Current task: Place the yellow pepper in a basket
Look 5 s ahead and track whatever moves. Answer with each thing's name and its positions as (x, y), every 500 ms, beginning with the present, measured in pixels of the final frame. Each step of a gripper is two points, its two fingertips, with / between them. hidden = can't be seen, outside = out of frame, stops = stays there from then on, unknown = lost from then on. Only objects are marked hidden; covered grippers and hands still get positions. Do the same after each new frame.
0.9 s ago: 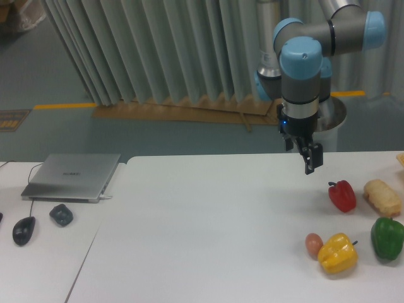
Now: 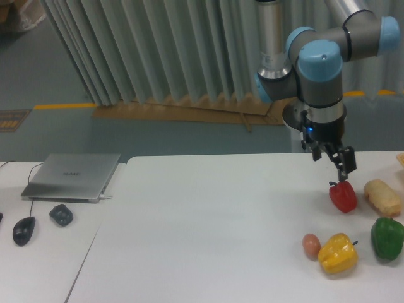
yellow bell pepper: (338, 254) (338, 254) (338, 254) (338, 254) (338, 254) (338, 254) (338, 254) (338, 254) (338, 254) (338, 253) (340, 243)
gripper: (357, 176)/(331, 158) (378, 182)/(349, 164) (384, 184)/(353, 167) (382, 205)/(345, 193) (366, 233)/(334, 216) (356, 242)/(330, 220) (369, 240)/(339, 220) (372, 246)/(342, 226) (373, 252)/(343, 232) (373, 256)/(343, 235) (368, 254)/(350, 241)

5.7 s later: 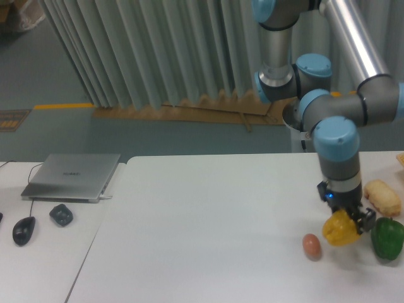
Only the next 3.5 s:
gripper: (369, 226)/(352, 216) (394, 199)/(379, 187) outside outside outside outside outside outside

